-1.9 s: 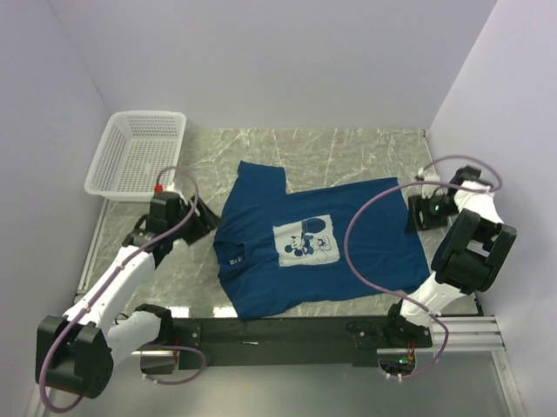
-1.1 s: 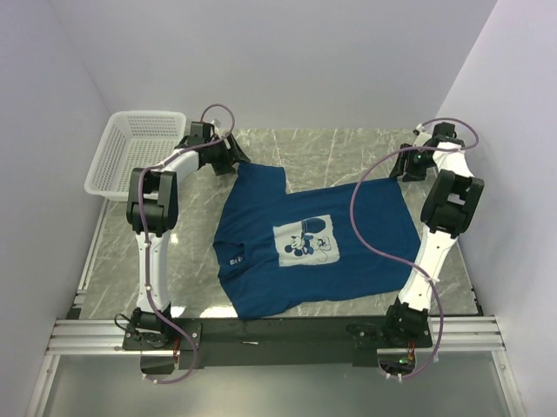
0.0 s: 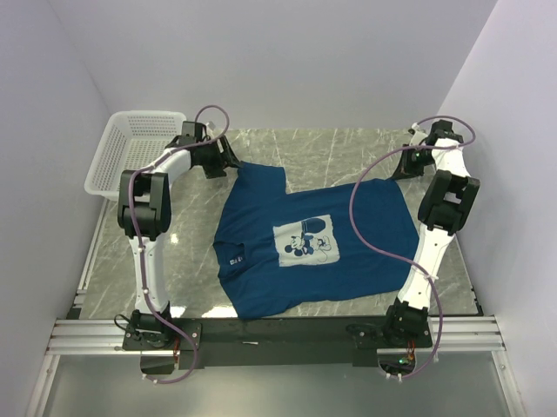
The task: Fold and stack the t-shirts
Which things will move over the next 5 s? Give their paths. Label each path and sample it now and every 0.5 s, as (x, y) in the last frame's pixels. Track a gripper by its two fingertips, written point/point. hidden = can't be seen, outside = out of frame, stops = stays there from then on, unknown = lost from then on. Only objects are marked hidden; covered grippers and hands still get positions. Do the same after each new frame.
blue Mickey Mouse t-shirt: (312, 241) (312, 241) (312, 241) (312, 241) (312, 241) (312, 241) (312, 241) (312, 241) (312, 241) (306, 232) (288, 155)
robot's left gripper: (227, 175)/(242, 166) (229, 172)/(243, 164) (230, 173)/(244, 166) (230, 174)/(244, 166) (231, 175)/(244, 167) (232, 173)/(245, 167) (239, 164)/(244, 162) (244, 163)/(244, 163) (242, 163)/(242, 163) (224, 126)/(224, 126) (151, 52)/(151, 52)
robot's right gripper: (391, 179)/(391, 179) (390, 172)/(390, 172) (392, 171)/(403, 174) (387, 178)/(395, 180) (390, 181)/(390, 181) (391, 180)/(391, 180) (390, 181)/(390, 181) (389, 181)/(389, 181) (386, 187)/(386, 187) (384, 176)/(384, 176) (452, 87)/(452, 87)

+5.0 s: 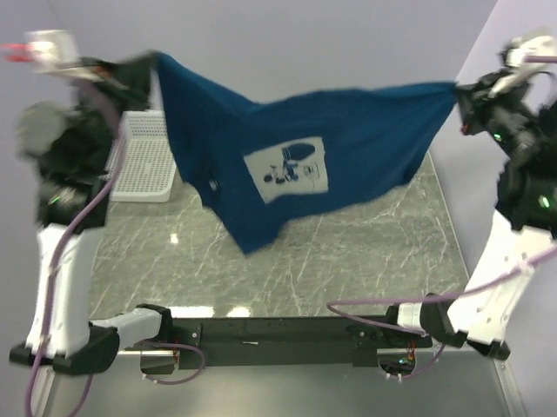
blue Mickey Mouse t-shirt: (286, 149) (272, 178) (268, 141) (255, 92) (272, 129) (288, 176) (250, 146) (265, 205) (283, 220) (284, 237) (289, 221)
robot's left gripper: (151, 52)/(151, 52) (13, 27)/(13, 27) (173, 63)/(173, 63) (144, 4)/(144, 4) outside (182, 34)/(182, 34) outside (55, 29)/(55, 29) (166, 62)/(166, 62) (234, 144)/(234, 144) (228, 108)/(228, 108)
robot's right gripper: (453, 87)/(453, 87) (527, 78)/(527, 78) (399, 151)/(399, 151) (418, 115)/(418, 115) (408, 137)/(408, 137) (419, 137)/(419, 137) (448, 113)/(448, 113) (483, 106)/(483, 106) (431, 130)/(431, 130) (375, 178)/(375, 178) (381, 151)/(381, 151)

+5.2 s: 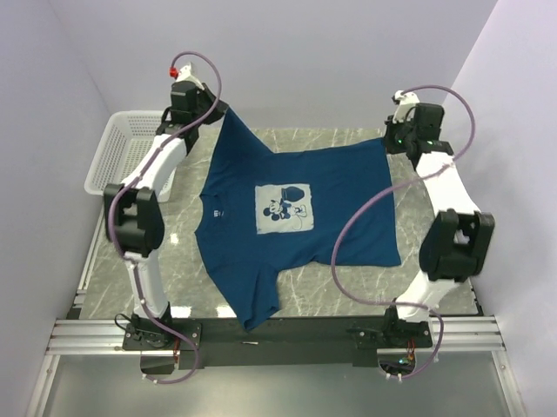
blue Mickey Mouse t-shirt: (291, 211) (271, 192) (276, 216) (287, 247) (287, 243) (291, 233) (291, 230) (291, 232) (291, 235) (291, 237) (291, 240)
robot's left gripper: (227, 104)/(227, 104) (110, 58)/(110, 58) (88, 53)/(88, 53) (227, 107)/(227, 107) (242, 133)/(242, 133) (237, 129)/(237, 129) (232, 117)/(232, 117) (232, 139)/(232, 139) (225, 144)/(225, 144) (223, 154)/(223, 154) (224, 164)/(224, 164)
robot's right gripper: (383, 141)/(383, 141) (478, 93)/(478, 93) (519, 107)/(519, 107) (389, 169)/(389, 169) (382, 161)/(382, 161) (383, 156)/(383, 156) (386, 159)/(386, 159) (387, 166)/(387, 166) (392, 172)/(392, 172) (392, 174)/(392, 174) (392, 179)/(392, 179)

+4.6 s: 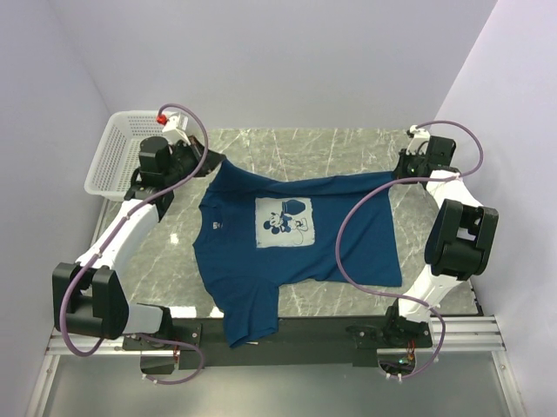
robot's left gripper: (223, 156)/(223, 156) (225, 165)/(225, 165) (226, 179)/(226, 179) (226, 185)/(226, 185) (225, 194)/(225, 194) (223, 207)/(223, 207) (207, 222)/(223, 217) (228, 211)/(243, 208) (235, 218)/(245, 216) (250, 219)/(250, 219) (255, 256)/(268, 257)
robot's right gripper: (392, 175)/(392, 175) (392, 180)/(392, 180) (403, 190)/(414, 190) (398, 193)/(410, 193) (397, 194)/(408, 194) (396, 194)/(408, 194) (395, 194)/(406, 194) stops

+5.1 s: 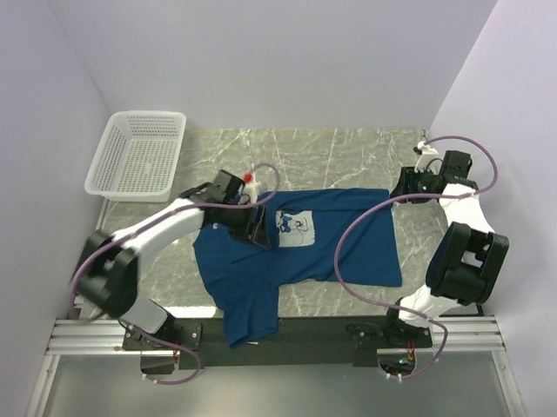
robot's left gripper: (255, 243)/(269, 246) (205, 214)/(231, 215) (202, 218)/(228, 219) (204, 219)/(230, 220) (204, 219)/(230, 220) (212, 227)/(236, 225) (212, 290)/(230, 274) (221, 305)/(240, 295) (185, 273)/(199, 259) (172, 267)/(183, 254) (213, 286)/(223, 273)
robot's right gripper: (390, 196)/(401, 195) (383, 195)/(393, 195) (384, 202)/(391, 202) (387, 206)/(387, 206) (388, 215)/(391, 215) (390, 215)/(402, 211) (361, 277)/(363, 255) (331, 295)/(324, 274) (256, 330)/(243, 312) (238, 332)/(237, 330) (242, 285)/(242, 285)

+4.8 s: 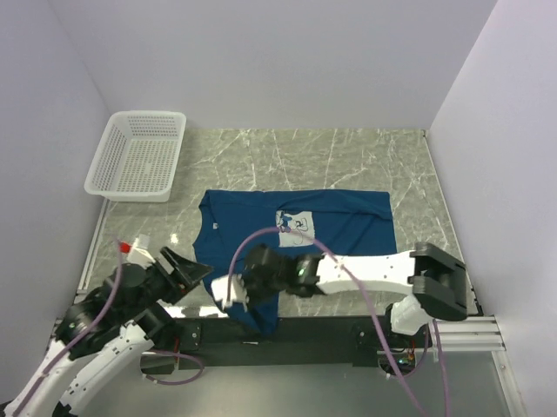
robot's left gripper: (199, 280)/(211, 267) (231, 290)/(241, 280) (236, 290)/(248, 285) (239, 291)/(251, 289) (240, 277)/(253, 279) (217, 265)/(228, 272) (207, 259)/(219, 265) (197, 261)/(208, 266) (197, 263)/(208, 267) (198, 264)/(209, 268) (206, 268)/(216, 270)
robot's right gripper: (240, 298)/(240, 298) (248, 278)/(248, 278) (248, 280)/(248, 280) (250, 278)/(250, 278) (251, 281)/(251, 281) (259, 323)/(252, 311) (259, 342)/(252, 332) (245, 340)/(240, 327) (247, 343)/(241, 330) (244, 345)/(244, 344) (254, 334)/(248, 323)

